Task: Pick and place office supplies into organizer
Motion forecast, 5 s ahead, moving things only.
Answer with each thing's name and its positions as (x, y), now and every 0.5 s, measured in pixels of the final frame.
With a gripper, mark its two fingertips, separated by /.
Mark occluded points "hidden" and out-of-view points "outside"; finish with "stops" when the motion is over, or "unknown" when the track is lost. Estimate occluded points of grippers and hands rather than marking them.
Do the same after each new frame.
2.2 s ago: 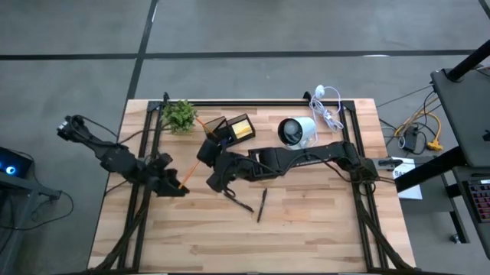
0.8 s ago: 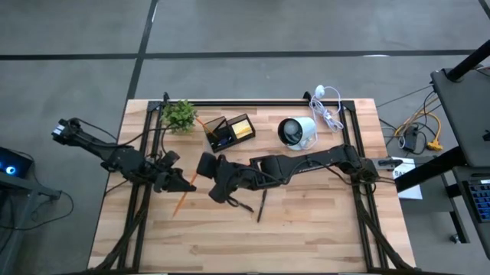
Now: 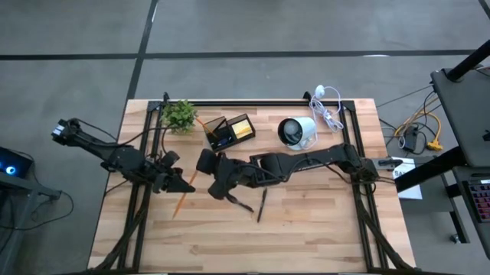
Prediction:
orange pencil: (185, 195) (185, 187) (193, 166) (201, 145) (209, 126) (215, 111) (217, 114) (219, 117) (219, 122) stops
robot's left gripper: (193, 189)/(192, 189) (192, 184)/(192, 184) (196, 168)/(196, 168) (212, 130)/(212, 130) (221, 109)/(221, 110) (219, 101)/(219, 101) (223, 107)/(223, 107) (220, 105)/(224, 108) (226, 103)/(231, 108) (237, 131)/(239, 137) (242, 150)/(244, 157)
robot's right gripper: (201, 163)/(199, 162) (210, 138)/(208, 135) (237, 115)/(238, 111) (253, 123)/(253, 119) (261, 122)/(261, 119) (262, 131)/(262, 128) (264, 127)/(264, 123) (266, 125)/(266, 122) (267, 121)/(267, 118) (274, 111)/(275, 108) (279, 108)/(280, 105)

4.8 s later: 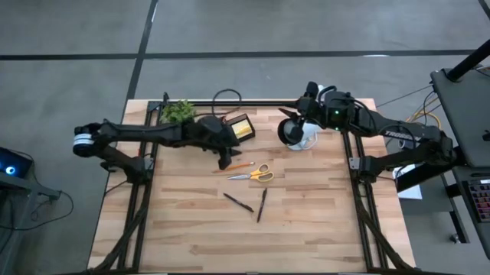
robot's left gripper: (239, 143)/(240, 150) (244, 157)/(246, 163) (236, 165)/(237, 171) (235, 162)/(236, 168) (234, 164)/(235, 170) (234, 168)/(234, 168) (234, 168)/(234, 168) (235, 167)/(235, 167) (244, 162)/(244, 163) (243, 158)/(245, 167) (237, 163)/(238, 170)

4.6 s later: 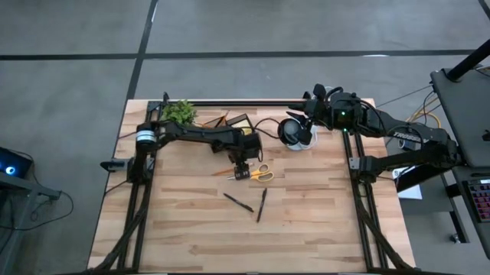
orange pencil: (233, 169) (232, 169) (232, 169) (233, 168) (233, 165) (234, 162) (235, 159) (234, 140) (234, 116) (236, 123) (236, 125)
robot's left gripper: (243, 159)/(245, 168) (236, 163)/(238, 170) (234, 164)/(236, 171) (234, 166)/(235, 168) (234, 167)/(234, 167) (235, 165)/(235, 165) (235, 161)/(235, 161) (237, 141)/(237, 141) (237, 113)/(237, 113) (229, 104)/(229, 104) (223, 103)/(223, 103)

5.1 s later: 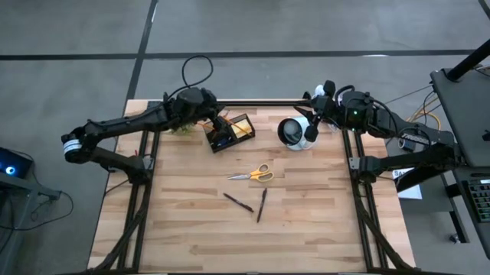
robot's left gripper: (223, 103)/(223, 103) (228, 108)/(228, 110) (233, 118)/(234, 127) (240, 119)/(240, 128) (239, 119)/(237, 127) (237, 120)/(235, 128) (236, 121)/(234, 130) (238, 120)/(236, 128) (236, 120)/(234, 127) (235, 123)/(235, 124) (236, 121)/(236, 121)

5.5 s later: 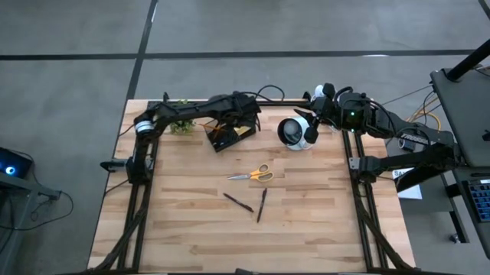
robot's left gripper: (237, 117)/(237, 117) (241, 109)/(241, 110) (247, 97)/(247, 97) (236, 98)/(236, 98) (227, 104)/(227, 104) (227, 104)/(227, 104) (226, 104)/(227, 104) (226, 103)/(227, 104) (227, 104)/(228, 104) (222, 107)/(222, 107) (224, 111)/(224, 111)

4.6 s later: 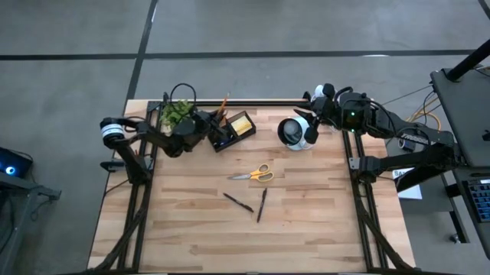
orange pencil: (222, 109) (224, 112) (220, 123) stops
robot's left gripper: (223, 107)/(223, 108) (225, 112)/(225, 112) (225, 111)/(226, 112) (223, 106)/(228, 109) (234, 109)/(236, 115) (242, 140)/(242, 147) (246, 176)/(244, 183) (244, 197)/(241, 204) stops

